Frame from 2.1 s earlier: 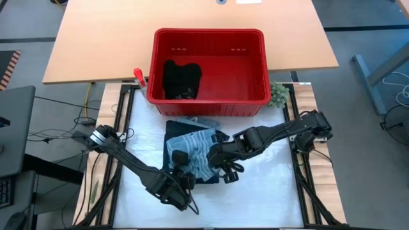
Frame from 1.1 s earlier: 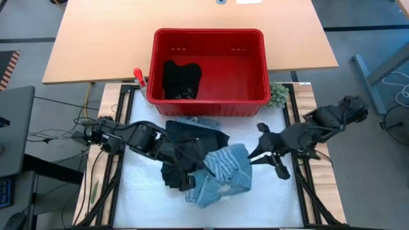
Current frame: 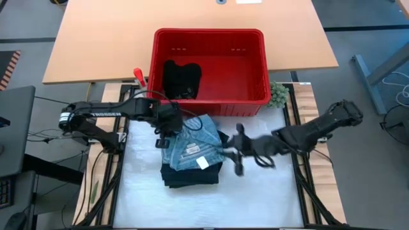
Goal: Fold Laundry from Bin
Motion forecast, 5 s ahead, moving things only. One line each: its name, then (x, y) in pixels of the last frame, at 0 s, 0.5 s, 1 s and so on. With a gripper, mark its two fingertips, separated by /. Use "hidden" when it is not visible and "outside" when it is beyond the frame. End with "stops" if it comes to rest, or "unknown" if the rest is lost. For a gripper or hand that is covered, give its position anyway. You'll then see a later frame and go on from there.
black boxer briefs: (181, 80) (181, 80) (181, 80) (181, 80) (181, 80) (181, 80) (181, 80) (181, 80) (186, 80) (208, 75) (233, 105)
robot's left gripper: (175, 133)/(175, 134) (180, 122)/(179, 129) (180, 144)/(180, 152) (178, 146)/(180, 153) (175, 141)/(176, 149) (165, 119)/(169, 126) (165, 104)/(171, 108) (166, 103)/(171, 107) (171, 110)/(176, 114) (174, 113)/(177, 119) (196, 141)/(196, 149)
robot's right gripper: (217, 153)/(218, 147) (197, 137)/(199, 132) (196, 143)/(198, 138) (195, 127)/(197, 123) (192, 127)/(194, 125) (200, 84)/(201, 83) (189, 66)/(192, 63) (194, 78)/(201, 73) (198, 77)/(198, 77) (197, 44)/(197, 44) (237, 78)/(237, 78)

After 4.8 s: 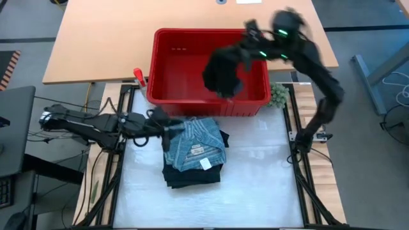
black boxer briefs: (222, 72) (251, 155) (255, 169) (248, 163) (242, 163) (240, 158) (238, 151) (238, 145) (235, 139) (236, 141) (236, 144)
robot's left gripper: (183, 122)/(186, 128) (209, 156)/(208, 164) (238, 189)/(238, 200) (236, 190)/(237, 201) (235, 195)/(234, 205) (235, 182)/(235, 190) (231, 166)/(230, 174) (233, 161)/(233, 171) (228, 143)/(230, 152) (224, 135)/(227, 141) (225, 143)/(226, 144)
robot's right gripper: (216, 51)/(216, 51) (271, 127)/(271, 127) (264, 153)/(264, 153) (255, 143)/(255, 143) (250, 145)/(250, 145) (247, 139)/(248, 139) (243, 130)/(243, 130) (240, 123)/(240, 123) (237, 115)/(237, 115) (237, 119)/(237, 118) (243, 129)/(244, 126)

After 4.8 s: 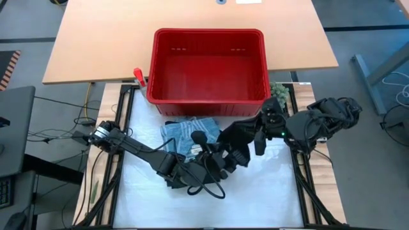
black boxer briefs: (235, 142) (238, 146) (211, 180) (211, 181) (210, 181) (210, 180) (213, 177) (219, 172) (225, 168) (229, 170) (235, 177)
robot's left gripper: (228, 140)/(228, 140) (214, 150)/(214, 150) (211, 168)/(211, 168) (212, 170)/(212, 170) (211, 171)/(211, 171) (206, 166)/(208, 174) (193, 181)/(196, 191) (196, 188)/(199, 195) (208, 197)/(210, 205) (211, 186)/(216, 194) (216, 178)/(221, 186)
robot's right gripper: (237, 125)/(237, 123) (263, 125)/(265, 120) (258, 149)/(257, 135) (224, 177)/(220, 162) (214, 183)/(210, 168) (219, 176)/(219, 175) (232, 161)/(232, 160) (231, 157)/(231, 157) (231, 157)/(231, 157) (238, 162)/(238, 161) (244, 170)/(243, 169)

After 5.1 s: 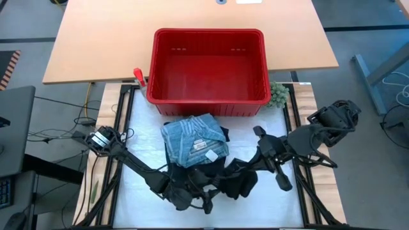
black boxer briefs: (236, 178) (239, 181) (230, 188) (218, 198) (215, 203) (216, 203) (217, 203) (222, 203) (229, 202) (236, 201) (238, 208)
robot's left gripper: (220, 180)/(223, 188) (226, 188)/(226, 189) (216, 204)/(216, 204) (219, 199)/(219, 199) (220, 197)/(220, 197) (222, 193)/(222, 193) (222, 197)/(222, 197) (225, 189)/(225, 189) (224, 187)/(224, 193) (203, 169)/(204, 177) (215, 200)/(213, 209)
robot's right gripper: (245, 170)/(245, 169) (248, 171)/(248, 170) (245, 167)/(245, 166) (226, 186)/(226, 185) (225, 195)/(225, 193) (224, 199)/(223, 196) (223, 202)/(222, 190) (222, 201)/(221, 189) (224, 192)/(223, 191) (248, 203)/(247, 202) (256, 211)/(254, 210)

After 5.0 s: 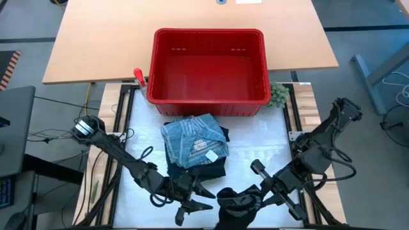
black boxer briefs: (238, 208) (238, 207) (222, 188) (223, 187) (226, 187) (213, 192) (203, 195) (201, 196) (198, 197) (197, 197) (195, 196)
robot's left gripper: (215, 200)/(213, 209) (220, 189)/(216, 204) (225, 179)/(222, 196) (226, 175)/(222, 189) (226, 184)/(226, 185) (209, 189)/(209, 189) (204, 194)/(204, 194) (199, 194)/(199, 194) (197, 192)/(197, 192) (194, 191)/(194, 191) (188, 189)/(188, 189)
robot's right gripper: (256, 211)/(254, 210) (254, 210)/(253, 209) (238, 186)/(237, 185) (235, 187)/(234, 186) (245, 183)/(243, 178) (258, 187)/(252, 176) (224, 184)/(220, 172) (213, 188)/(208, 179) (205, 192)/(200, 183) stops

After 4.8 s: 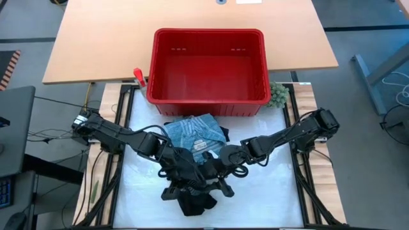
black boxer briefs: (196, 197) (193, 194) (205, 191) (238, 168) (248, 159) (243, 179) (243, 187) (242, 185) (241, 184) stops
robot's left gripper: (190, 193)/(190, 193) (192, 184)/(192, 184) (202, 181)/(202, 181) (252, 158)/(252, 158) (252, 153)/(252, 153) (235, 203)/(235, 203) (231, 202)/(232, 205) (217, 200)/(217, 206) (209, 191)/(210, 197) (202, 190)/(203, 196) (202, 192)/(203, 196)
robot's right gripper: (202, 192)/(197, 182) (200, 188)/(196, 177) (216, 188)/(215, 187) (268, 160)/(268, 160) (271, 158)/(271, 157) (265, 220)/(265, 219) (260, 199)/(260, 198) (252, 184)/(251, 184) (247, 172)/(245, 164) (245, 175)/(243, 164) (241, 174)/(240, 164)

